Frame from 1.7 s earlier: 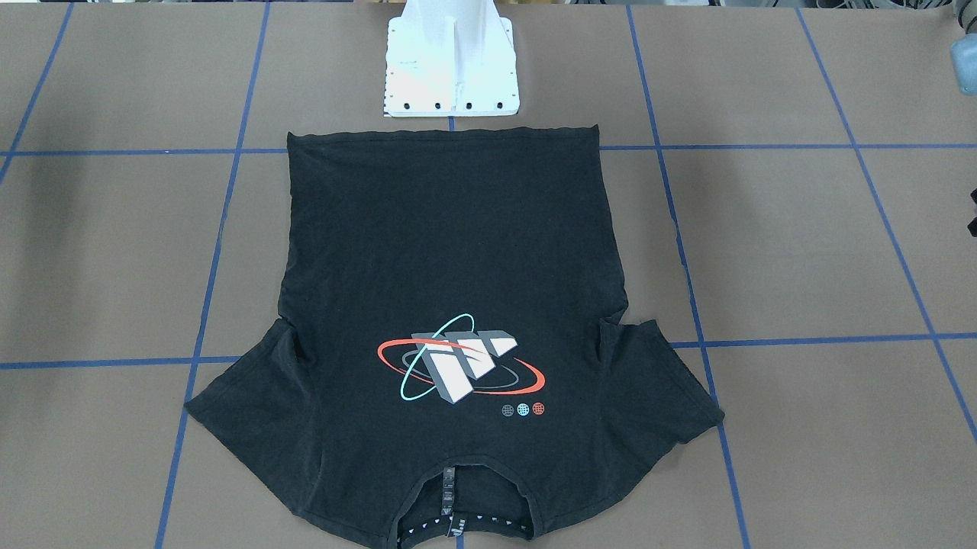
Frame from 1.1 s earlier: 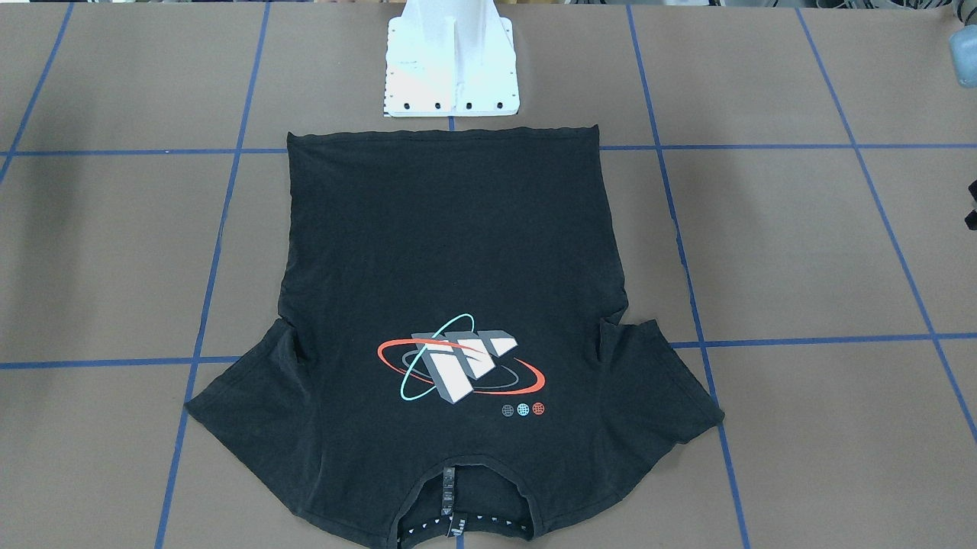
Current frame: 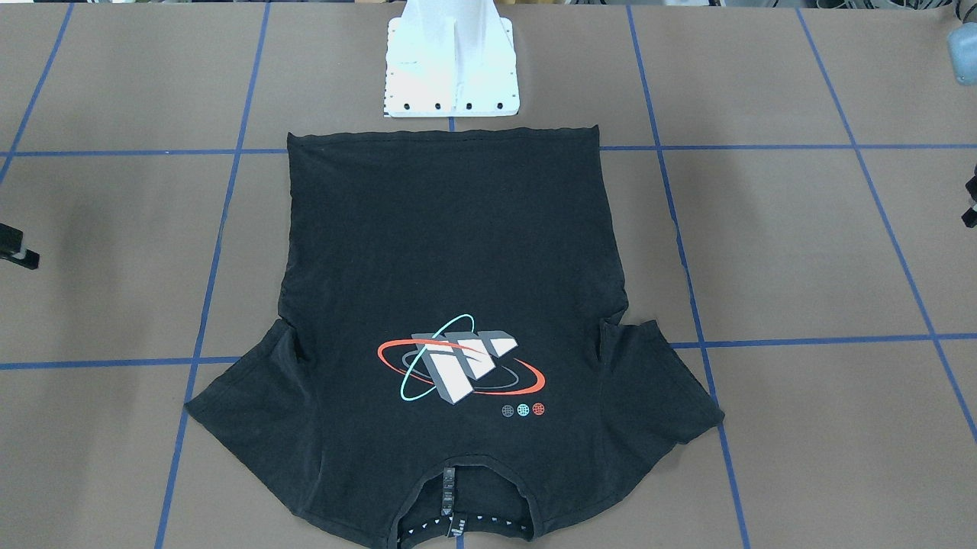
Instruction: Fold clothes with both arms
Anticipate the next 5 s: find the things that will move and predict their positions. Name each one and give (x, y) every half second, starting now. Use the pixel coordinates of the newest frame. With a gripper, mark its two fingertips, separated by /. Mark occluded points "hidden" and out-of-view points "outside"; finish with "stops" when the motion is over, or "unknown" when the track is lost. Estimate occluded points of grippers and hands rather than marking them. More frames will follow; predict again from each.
robot's left gripper: outside/(970, 224) outside/(970, 222) outside/(972, 219) outside/(972, 217) outside/(971, 217) outside/(971, 217) outside/(970, 215) outside/(968, 212) outside/(958, 209) outside/(957, 211) outside/(939, 245)
robot's right gripper: (36, 264)/outside (136, 375)/(75, 380) (186, 421)/(133, 425) (204, 413)/(155, 416) (205, 410)/(160, 412) (205, 406)/(164, 406) (199, 402)/(186, 401) (207, 394)/(207, 394) (277, 370)/(277, 370) (364, 380)/(364, 380) (402, 395)/(391, 393)

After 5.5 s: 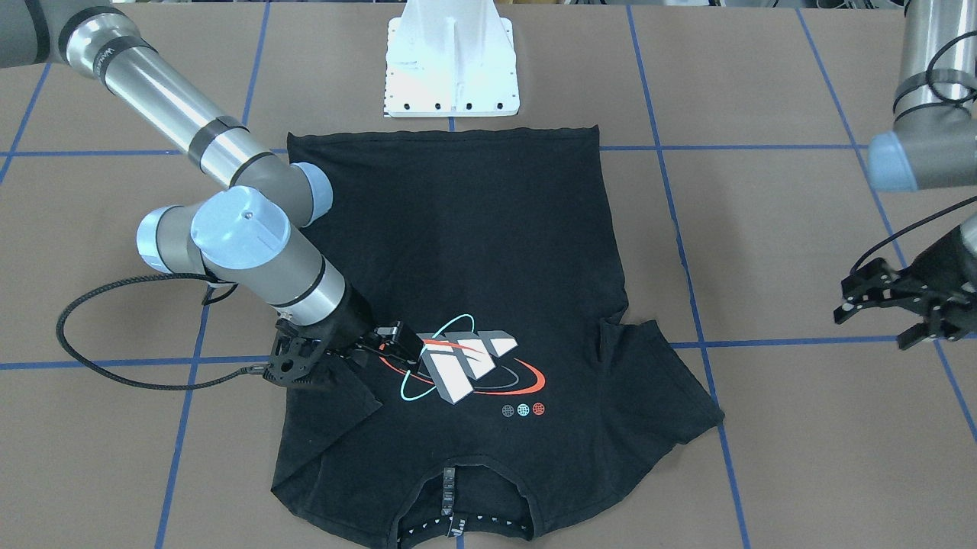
robot's left gripper: (896, 345)/(836, 321) (807, 395)/(756, 373) (756, 405)/(726, 393) (738, 410)/(708, 399) (735, 414)/(705, 403) (727, 415)/(700, 404) (711, 411)/(707, 409) (692, 406)/(692, 406) (613, 380)/(613, 380) (551, 390)/(551, 389) (561, 383)/(525, 377)
robot's right gripper: (416, 369)/(373, 365) (382, 332)/(333, 331) (368, 328)/(320, 327) (364, 328)/(316, 327) (363, 328)/(315, 327) (362, 327)/(315, 326) (361, 327)/(314, 326) (361, 325)/(313, 324) (351, 321)/(305, 320) (349, 323)/(303, 321) (351, 314)/(306, 311)

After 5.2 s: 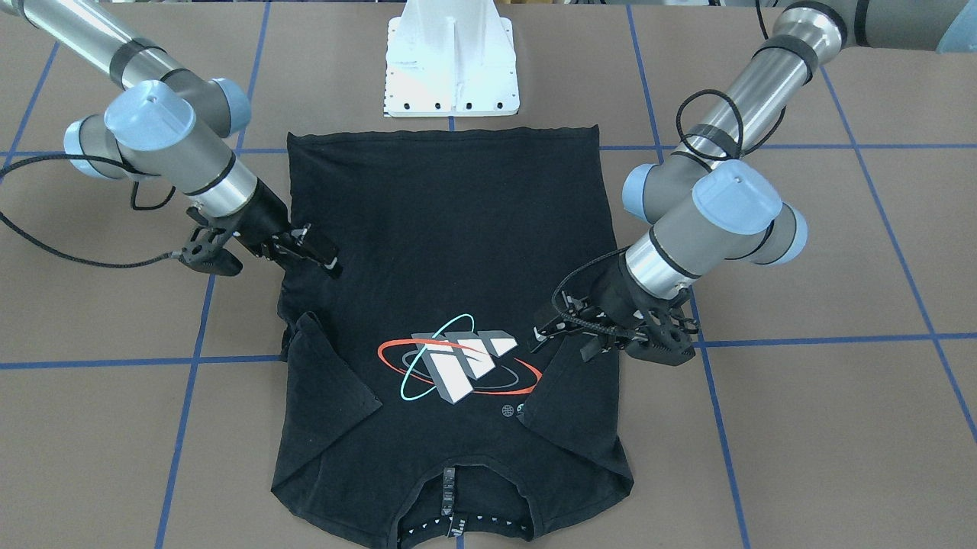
robot's left gripper: (580, 359)/(532, 349) (619, 311)/(575, 300) (627, 303)/(584, 294) (630, 301)/(589, 293) (631, 301)/(590, 293) (631, 301)/(590, 293) (630, 300)/(590, 293) (630, 300)/(590, 293) (630, 300)/(590, 293) (630, 300)/(590, 294) (618, 274)/(580, 269)
robot's right gripper: (340, 278)/(299, 273) (316, 196)/(277, 193) (311, 163)/(273, 159) (314, 155)/(277, 151) (312, 153)/(288, 151) (297, 144)/(296, 144) (296, 137)/(294, 137) (304, 135)/(287, 134) (310, 131)/(285, 130) (306, 132)/(292, 132) (297, 127)/(296, 127)

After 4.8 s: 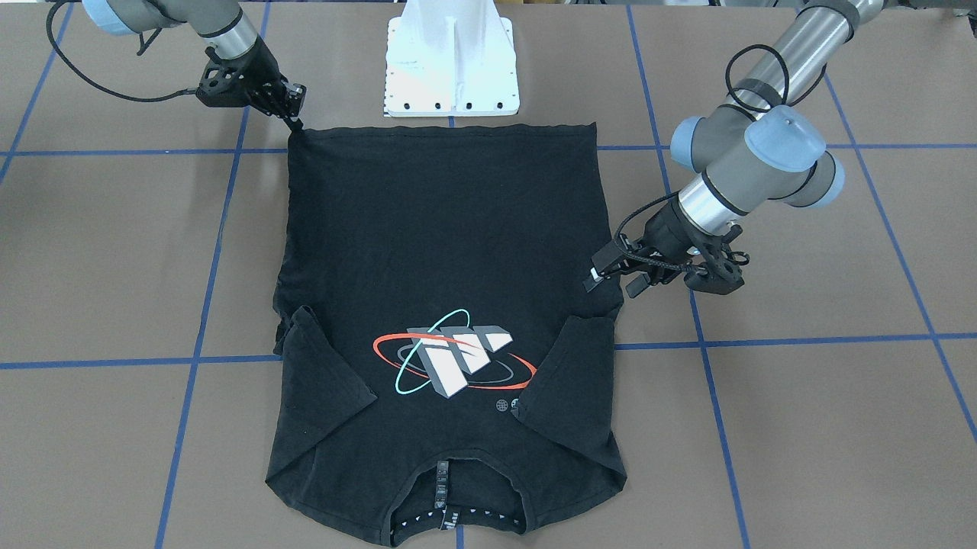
black printed T-shirt: (447, 328) (443, 324) (441, 322) (440, 320) (440, 320) (440, 320) (440, 320) (439, 318) (438, 299) (438, 292) (438, 300)
robot's left gripper: (626, 293)/(586, 288) (607, 215)/(568, 211) (599, 160)/(561, 167) (617, 127)/(582, 137) (608, 117)/(579, 127) (601, 120)/(573, 129) (590, 125)/(579, 128) (579, 113)/(579, 114) (577, 72)/(577, 72) (581, 52)/(580, 52) (585, 88)/(584, 88)
robot's right gripper: (300, 131)/(299, 131) (286, 117)/(285, 117) (283, 114)/(282, 114) (283, 114)/(282, 114) (282, 115)/(281, 115) (283, 115)/(282, 115) (284, 115)/(283, 115) (284, 114)/(283, 114) (277, 94)/(276, 94) (263, 88)/(262, 88) (273, 131)/(272, 131)

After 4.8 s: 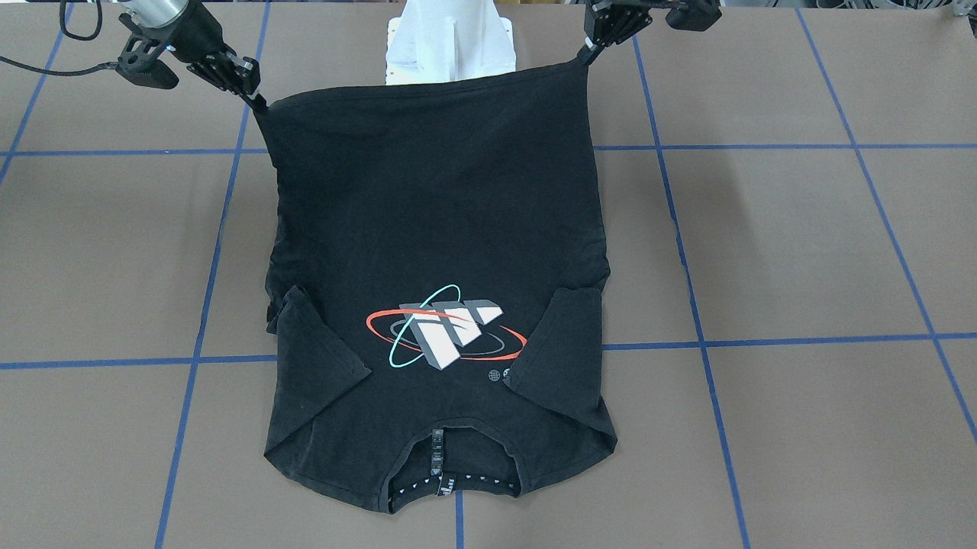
black printed T-shirt: (438, 288) (438, 322) (438, 349) (439, 362) (441, 369) stops
robot's left gripper: (583, 64)/(582, 64) (595, 147)/(594, 147) (620, 223)/(619, 223) (657, 282)/(656, 283) (659, 359)/(658, 359) (666, 404)/(653, 408) (679, 404)/(642, 416) stops
robot's right gripper: (263, 109)/(262, 109) (267, 177)/(266, 177) (219, 243)/(218, 242) (207, 298)/(206, 298) (222, 360)/(221, 360) (234, 400)/(231, 399) (263, 417)/(229, 395) (283, 336)/(244, 312) (291, 291)/(257, 274) (294, 278)/(262, 263) (297, 273)/(271, 261)

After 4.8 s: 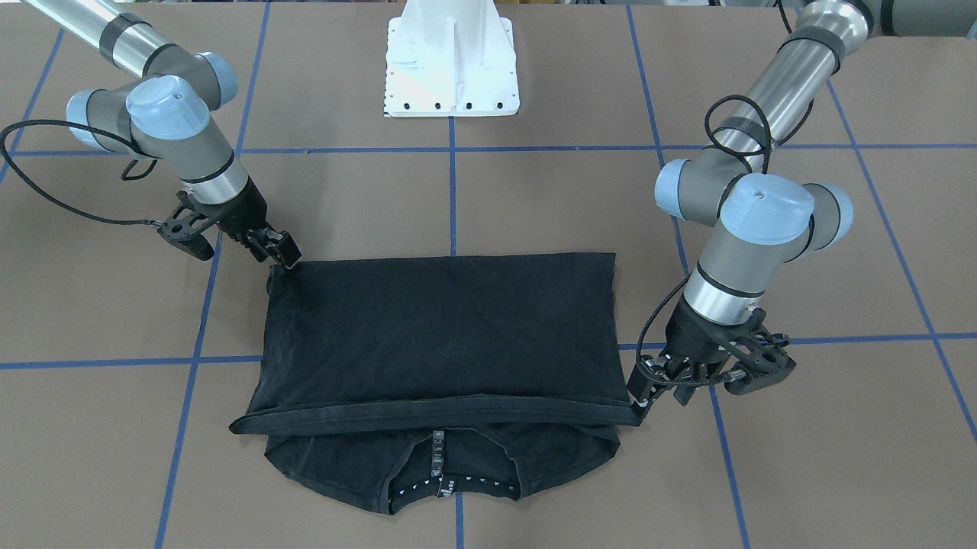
black printed T-shirt: (443, 374) (443, 374) (431, 359) (419, 342) (413, 321) (409, 297) (406, 279) (406, 279) (406, 279) (410, 282) (433, 301)
robot's left gripper: (677, 403)/(638, 414) (677, 402)/(637, 414) (676, 401)/(637, 413) (675, 399)/(635, 410) (665, 380)/(625, 388) (674, 328)/(635, 333) (646, 285)/(610, 291) (618, 268)/(584, 276) (613, 272)/(582, 280) (595, 274)/(594, 275) (621, 306)/(620, 306)
robot's right gripper: (296, 274)/(268, 261) (291, 270)/(280, 265) (286, 263)/(286, 263) (275, 218)/(275, 218) (317, 132)/(317, 132) (352, 81)/(337, 74) (347, 104)/(314, 87) (334, 122)/(302, 105) (332, 125)/(300, 109) stops

